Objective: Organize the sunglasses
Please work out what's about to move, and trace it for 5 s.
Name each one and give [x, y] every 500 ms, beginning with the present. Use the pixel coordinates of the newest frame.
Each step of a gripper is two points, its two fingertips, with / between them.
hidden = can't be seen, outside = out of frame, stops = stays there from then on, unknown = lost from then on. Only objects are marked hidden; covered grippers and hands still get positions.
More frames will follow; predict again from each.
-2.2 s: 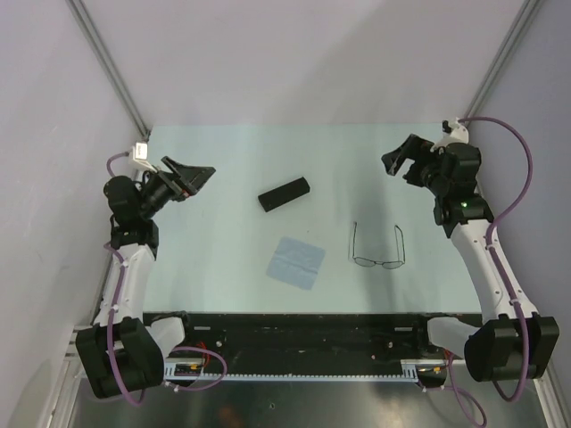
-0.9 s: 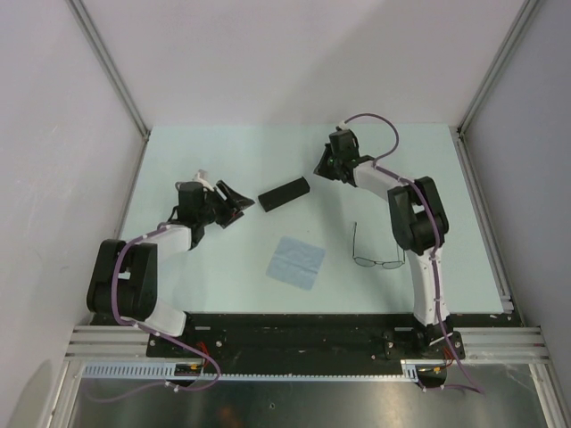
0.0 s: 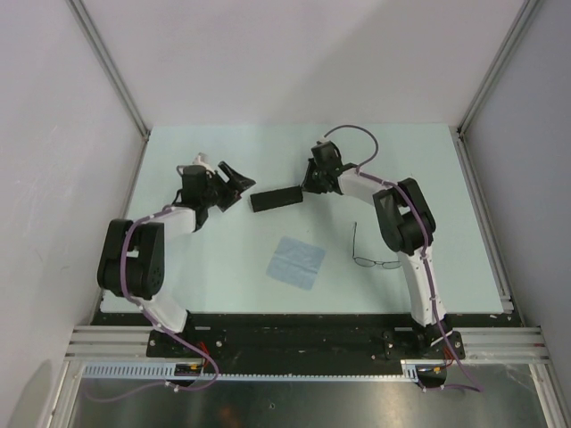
black glasses case: [277, 199] [250, 205] [249, 205] [249, 205] [249, 204] [253, 206] [254, 214] [256, 223] [257, 228] stops
robot's left gripper: [241, 196]/[253, 182] [226, 195]/[240, 179] [187, 187]/[206, 168] [185, 199]/[204, 181] [188, 203]/[208, 186] [200, 215]/[219, 197] [229, 230]/[241, 219] [232, 228]/[241, 218] [233, 229]/[242, 218] [239, 223]/[242, 219] [240, 220]/[243, 217]
robot's right gripper: [301, 189]/[303, 189] [274, 216]/[282, 216] [257, 197]/[281, 188] [253, 222]/[271, 205] [257, 217]/[269, 206] [259, 219]/[271, 211] [265, 236]/[278, 228] [261, 242]/[274, 236] stops

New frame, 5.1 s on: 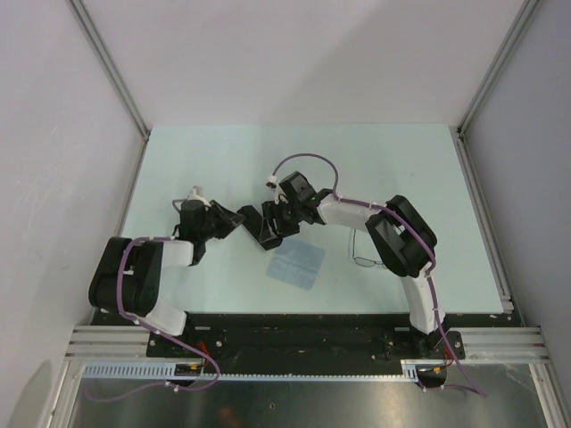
black glasses case: [259, 227] [259, 231] [259, 232] [259, 232] [259, 232] [262, 231] [268, 228] stops
robot's left gripper: [240, 220]/[243, 217] [241, 224]/[245, 220] [240, 225]/[245, 220] [241, 225]/[245, 220] [241, 224]/[245, 220] [245, 222]/[248, 219] [247, 222]/[249, 219] [244, 226]/[250, 220] [234, 212]/[246, 203] [229, 220]/[242, 211] [229, 221]/[242, 213]
robot's right gripper: [261, 241]/[274, 238] [261, 239]/[274, 238] [256, 240]/[273, 235] [248, 236]/[267, 225] [254, 235]/[268, 228] [259, 230]/[273, 226] [275, 217]/[286, 215] [277, 218]/[289, 215] [280, 212]/[290, 210] [282, 218]/[285, 218] [284, 224]/[284, 224]

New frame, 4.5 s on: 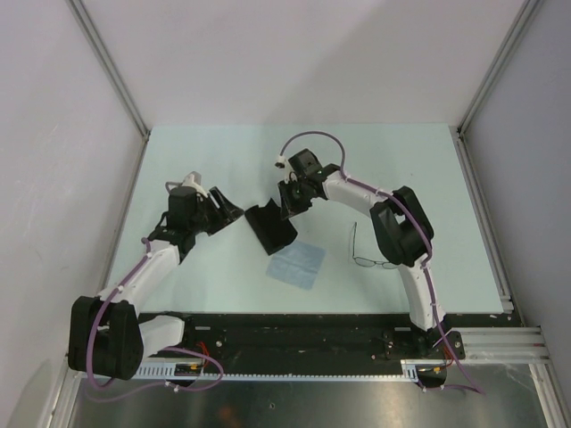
black glasses case: [270, 226] [269, 228] [281, 202] [297, 197] [306, 202] [307, 204] [307, 204] [307, 204] [307, 204] [305, 205] [301, 207]
robot's left gripper: [229, 220]/[242, 211] [229, 221]/[242, 213] [228, 221]/[242, 213] [230, 222]/[243, 214] [230, 225]/[243, 216] [230, 225]/[243, 217] [227, 225]/[245, 215] [227, 226]/[246, 216] [228, 231]/[247, 220] [228, 232]/[248, 222] [228, 236]/[247, 226]
robot's right gripper: [282, 218]/[285, 217] [284, 224]/[284, 224] [296, 207]/[296, 207] [317, 207]/[317, 207] [314, 214]/[314, 214] [308, 203]/[317, 226] [318, 187]/[334, 204] [352, 206]/[354, 207] [343, 199]/[344, 199] [332, 207]/[334, 207] [332, 199]/[341, 199]

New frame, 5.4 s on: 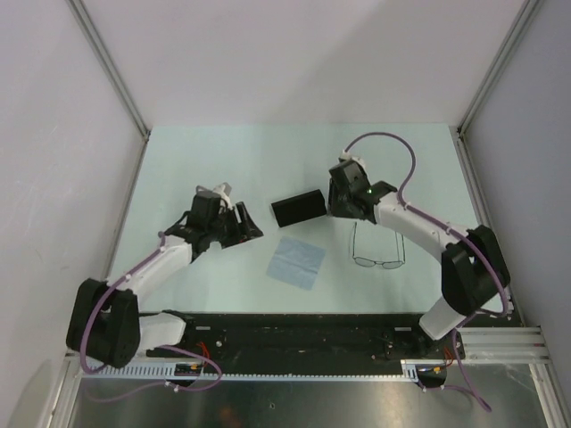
robot's left gripper: [246, 239]/[261, 233] [274, 236]/[284, 235] [276, 236]/[287, 234] [280, 235]/[289, 234] [283, 236]/[290, 236] [284, 237]/[287, 237] [285, 237]/[285, 237] [282, 241]/[282, 241] [282, 238]/[282, 238] [283, 234]/[283, 234] [283, 239]/[283, 239]
robot's right gripper: [330, 211]/[340, 212] [331, 241]/[338, 242] [323, 250]/[330, 251] [320, 249]/[327, 250] [319, 248]/[322, 249] [320, 248]/[320, 248] [319, 248]/[319, 248] [319, 251]/[319, 251] [318, 249]/[318, 249] stops

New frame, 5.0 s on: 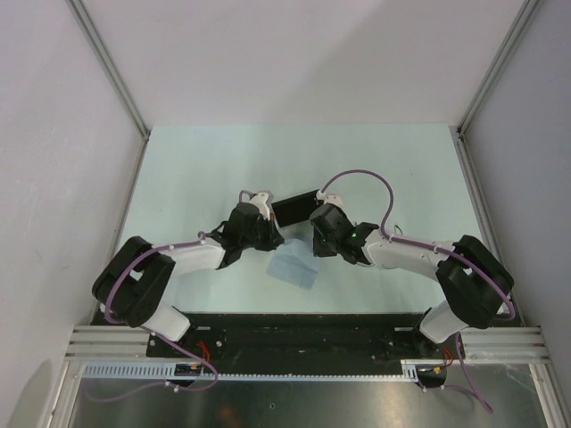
light blue cleaning cloth: [294, 264] [293, 266] [292, 269] [291, 271] stops
robot's left gripper: [283, 239]/[283, 239] [281, 241]/[281, 241] [277, 251]/[277, 251] [275, 255]/[275, 255] [275, 257]/[275, 257] [269, 259]/[278, 260] [268, 257]/[276, 258] [276, 259]/[282, 260] [281, 257]/[286, 258] [281, 253]/[287, 254] [279, 243]/[288, 244]
robot's right gripper: [315, 248]/[315, 248] [312, 254]/[312, 254] [309, 262]/[309, 262] [309, 269]/[309, 269] [309, 270]/[309, 270] [306, 274]/[310, 273] [302, 272]/[309, 270] [303, 270]/[305, 270] [306, 265]/[308, 265] [307, 264]/[309, 264] [300, 261]/[305, 261]

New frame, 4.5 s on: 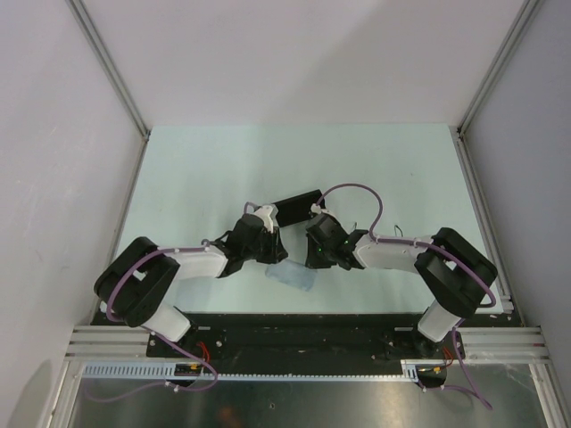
robot's left gripper: [281, 253]/[287, 254] [279, 244]/[287, 245] [281, 257]/[285, 257] [280, 257]/[284, 257] [274, 254]/[285, 255] [264, 257]/[280, 258] [268, 265]/[280, 266] [271, 265]/[281, 266] [272, 266]/[280, 266] stops
robot's right gripper: [307, 264]/[309, 264] [299, 262]/[305, 261] [300, 268]/[304, 268] [310, 269]/[313, 269] [322, 263]/[327, 263] [323, 273]/[332, 274] [314, 278]/[323, 280] [309, 277]/[316, 279] [309, 277]/[312, 278] stops

